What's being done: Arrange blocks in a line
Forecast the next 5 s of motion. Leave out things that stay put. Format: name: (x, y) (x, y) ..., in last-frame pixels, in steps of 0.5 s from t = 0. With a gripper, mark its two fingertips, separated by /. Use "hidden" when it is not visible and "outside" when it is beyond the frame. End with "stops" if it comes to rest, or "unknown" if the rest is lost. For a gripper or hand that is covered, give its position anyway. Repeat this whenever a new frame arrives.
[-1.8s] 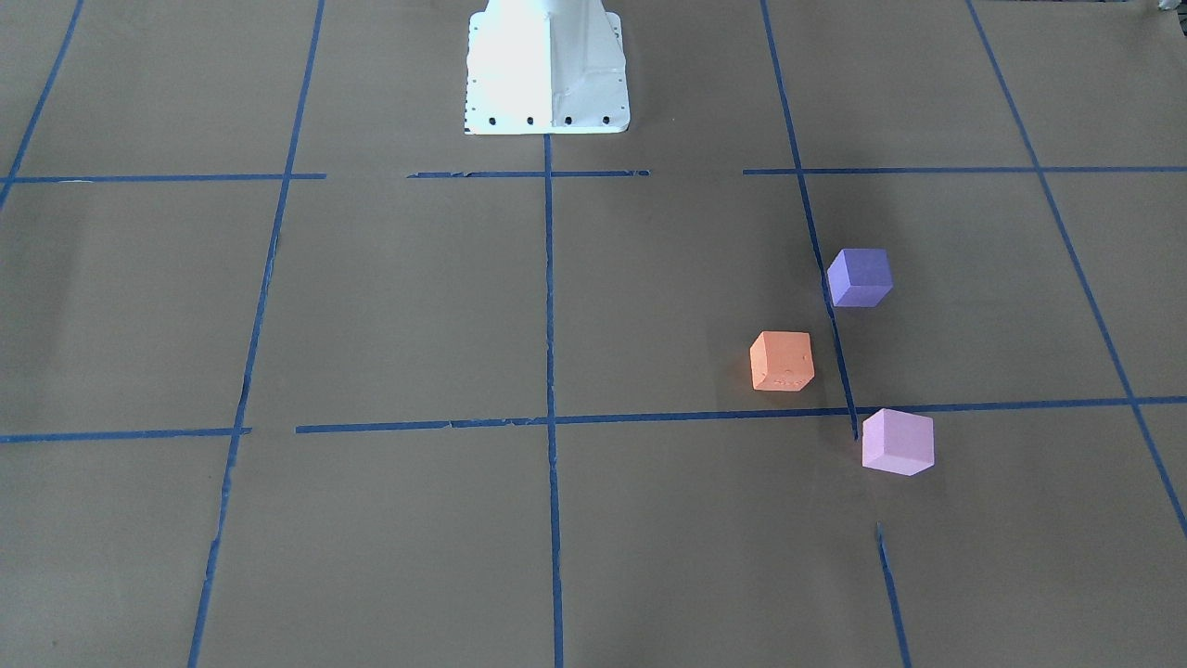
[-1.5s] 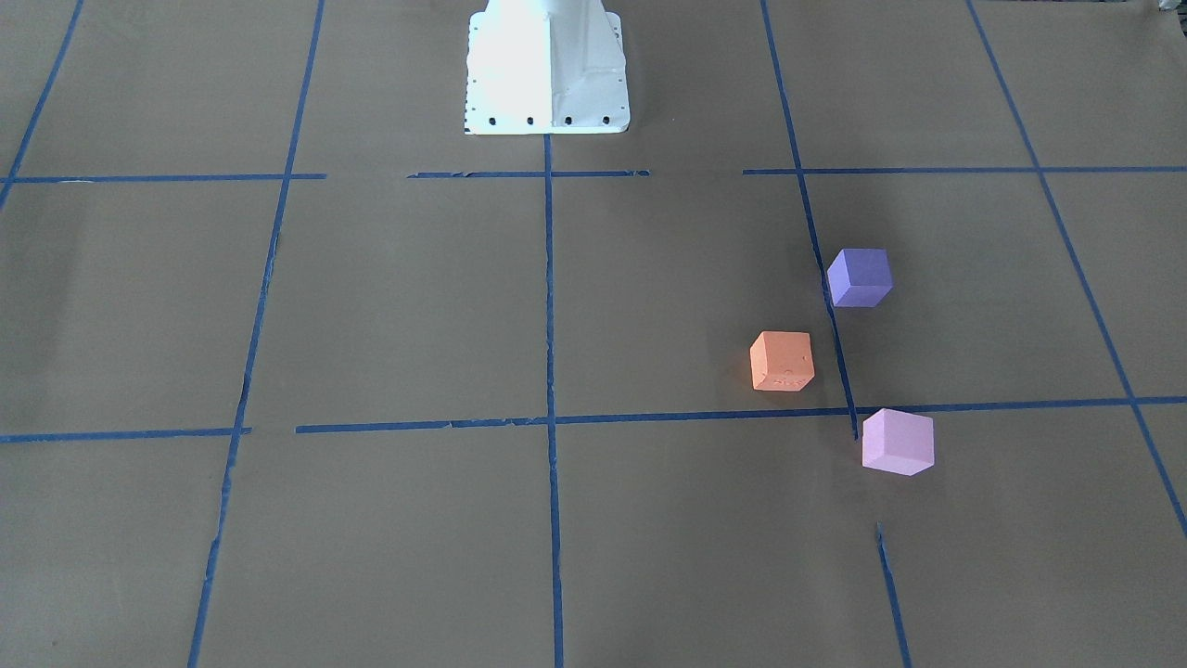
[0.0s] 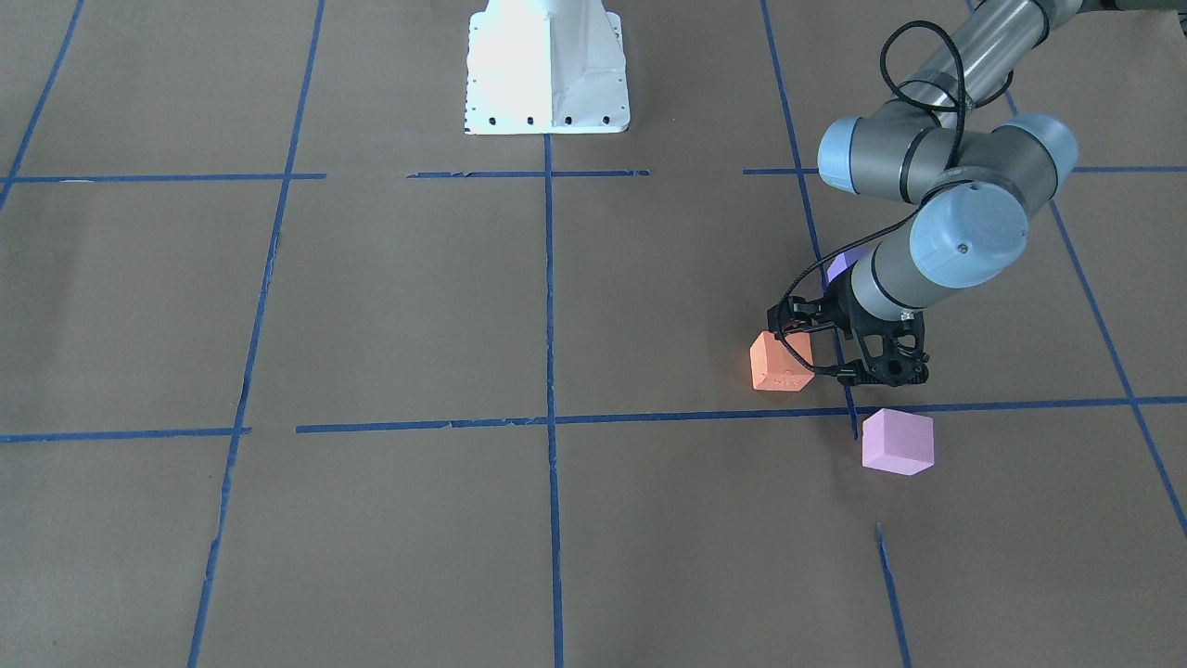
orange block: (781, 360) (781, 360) (781, 360) (781, 360) (787, 358) (821, 346) (861, 334) (907, 328) (913, 344) (899, 352) (888, 358)
robot's left gripper: (841, 335)/(776, 333) (823, 350)/(758, 352) (817, 355)/(753, 357) (806, 356)/(744, 358) (796, 360)/(756, 363) (826, 351)/(787, 353) (888, 324)/(844, 323) (938, 321)/(895, 317) (934, 344)/(893, 340) (914, 359)/(876, 355) (907, 362)/(870, 359)

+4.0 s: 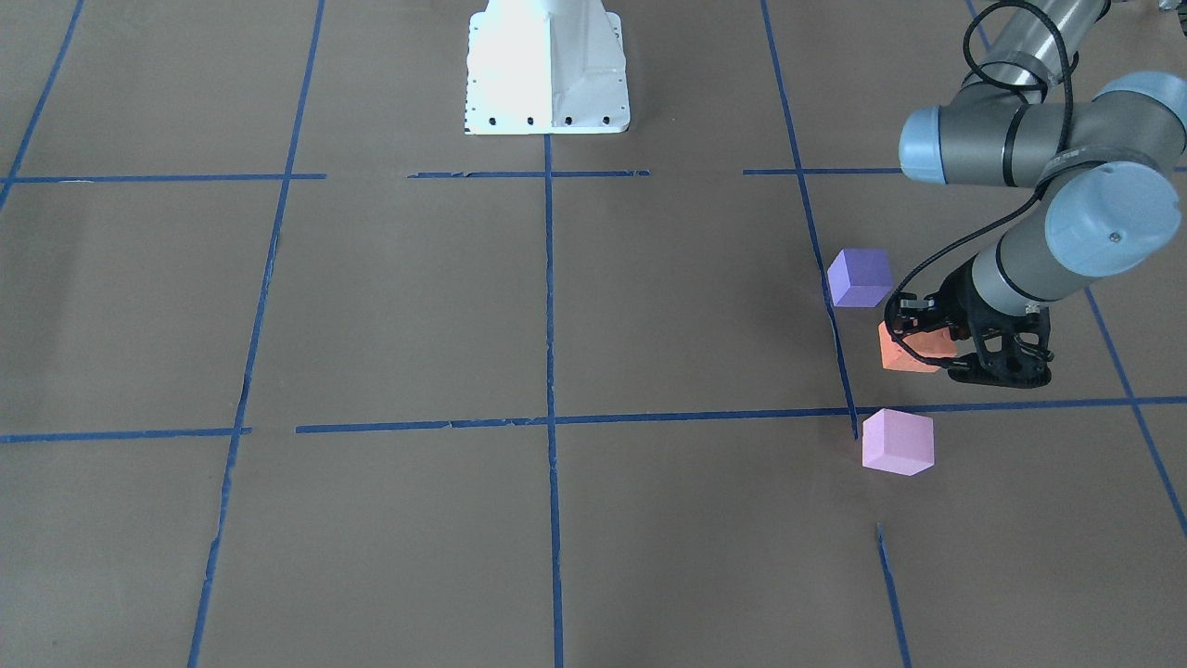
orange block: (914, 343) (901, 351) (888, 358) stops
robot's left gripper: (935, 342)/(895, 337) (915, 358)/(877, 355) (907, 362)/(870, 358) (908, 361)/(871, 358) (921, 360)/(863, 355) (950, 365)/(883, 359) (1087, 363)/(1008, 353) outside outside outside outside

